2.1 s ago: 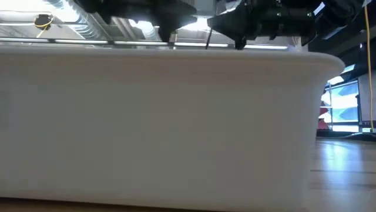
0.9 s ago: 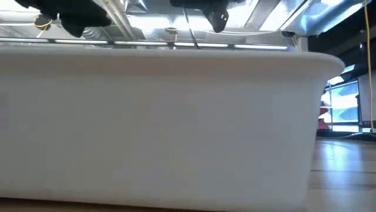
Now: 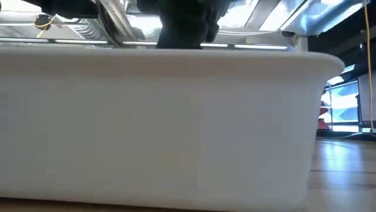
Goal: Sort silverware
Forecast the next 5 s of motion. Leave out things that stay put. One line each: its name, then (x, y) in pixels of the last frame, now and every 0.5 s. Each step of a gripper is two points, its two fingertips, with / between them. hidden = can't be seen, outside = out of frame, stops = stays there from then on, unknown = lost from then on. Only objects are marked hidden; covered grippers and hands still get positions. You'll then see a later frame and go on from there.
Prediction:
white plastic tub: (160, 127) (173, 127) stops
thin black cable: (109, 25) (102, 45) (96, 39) (96, 39) hidden hidden hidden hidden hidden hidden hidden
left gripper: (102, 16)/(100, 9) (107, 18)/(106, 14) (107, 18)/(106, 14) (107, 19)/(106, 14) (106, 22)/(105, 18) (103, 31)/(102, 27) (101, 38)/(100, 34) stops
right gripper: (156, 61)/(153, 55) (172, 91)/(164, 85) (175, 88)/(156, 81) (176, 88)/(156, 81) (179, 86)/(159, 80) (195, 77)/(176, 72) (239, 86)/(219, 82) (255, 93)/(234, 90) (261, 99)/(239, 96) (263, 106)/(243, 104) (261, 115)/(242, 113)

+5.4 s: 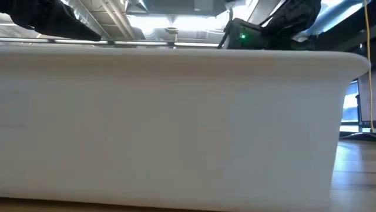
right gripper: (258, 122)/(242, 120) (250, 122)/(245, 120) (254, 88)/(248, 87) (203, 79)/(197, 77) (198, 90)/(193, 87) (193, 96)/(187, 93) (187, 100)/(181, 97) (188, 112)/(176, 109) (194, 107)/(173, 103) (202, 89)/(180, 87) (205, 95)/(184, 93)

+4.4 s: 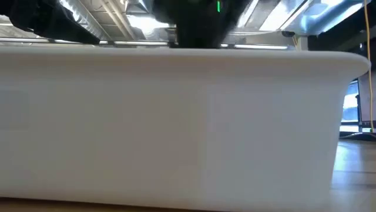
right gripper: (201, 88)/(179, 85) (204, 94)/(183, 92) (244, 96)/(223, 94) (302, 104)/(279, 102) (328, 119)/(305, 117) (332, 130)/(314, 128) (332, 136)/(323, 135) (311, 125)/(304, 124) (286, 107)/(280, 106) (271, 94)/(266, 93) (269, 122)/(264, 121)

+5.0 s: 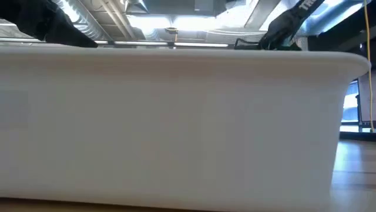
left gripper: (98, 47)/(97, 44) (98, 48)/(97, 45) (98, 49)/(96, 45) (98, 49)/(96, 45) (98, 49)/(96, 45) (98, 49)/(96, 45) (98, 49)/(96, 45) (98, 49)/(96, 45) (98, 54)/(99, 50) (103, 64)/(109, 57) (138, 48)/(145, 36)
right gripper: (269, 122)/(264, 121) (268, 124)/(262, 123) (269, 121)/(263, 120) (273, 104)/(268, 103) (269, 115)/(264, 114) (266, 120)/(261, 119) (265, 122)/(260, 121) (266, 111)/(261, 110) (249, 87)/(244, 85) (224, 57)/(219, 53) (215, 30)/(211, 26)

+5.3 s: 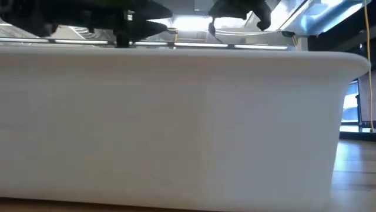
gray cable with connector: (219, 40) (216, 31) (213, 32) (208, 37) (207, 40) (206, 40) (203, 39) (197, 35) (192, 28) (183, 25) (188, 38)
left gripper: (167, 28)/(173, 14) (195, 35)/(202, 15) (206, 38)/(215, 19) (205, 39)/(215, 24) (205, 40)/(215, 26) (208, 41)/(215, 29) (209, 42)/(213, 34) (209, 44)/(210, 40) (206, 52)/(208, 47) (184, 64)/(189, 59) (137, 72)/(143, 68)
right gripper: (212, 17)/(209, 13) (208, 4)/(205, 2) (202, 4)/(199, 2) (195, 9)/(193, 5) (192, 11)/(190, 6) (192, 11)/(189, 6) (192, 10)/(189, 5) (192, 8)/(189, 4) outside outside outside

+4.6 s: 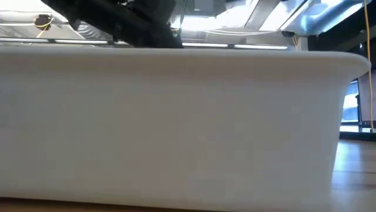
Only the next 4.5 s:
white plastic tub: (173, 127) (173, 127) (173, 127) (173, 127) (173, 127) (175, 128) (184, 129) stops
gray cable with connector: (182, 25) (189, 42) (168, 24) (146, 15) (120, 20) (104, 23) (128, 17) (132, 20) (132, 25) hidden
left gripper: (179, 66)/(184, 61) (126, 74)/(133, 70) (102, 75)/(110, 72) (81, 77)/(90, 74) (64, 78)/(73, 76) (50, 80)/(60, 79) (50, 85)/(60, 83) (51, 85)/(61, 84) (48, 89)/(69, 88) (40, 82)/(96, 82)
right gripper: outside outside outside (236, 25)/(235, 15) (253, 46)/(258, 43) (266, 62)/(275, 65) (262, 65)/(271, 69) (237, 38)/(243, 40) outside outside

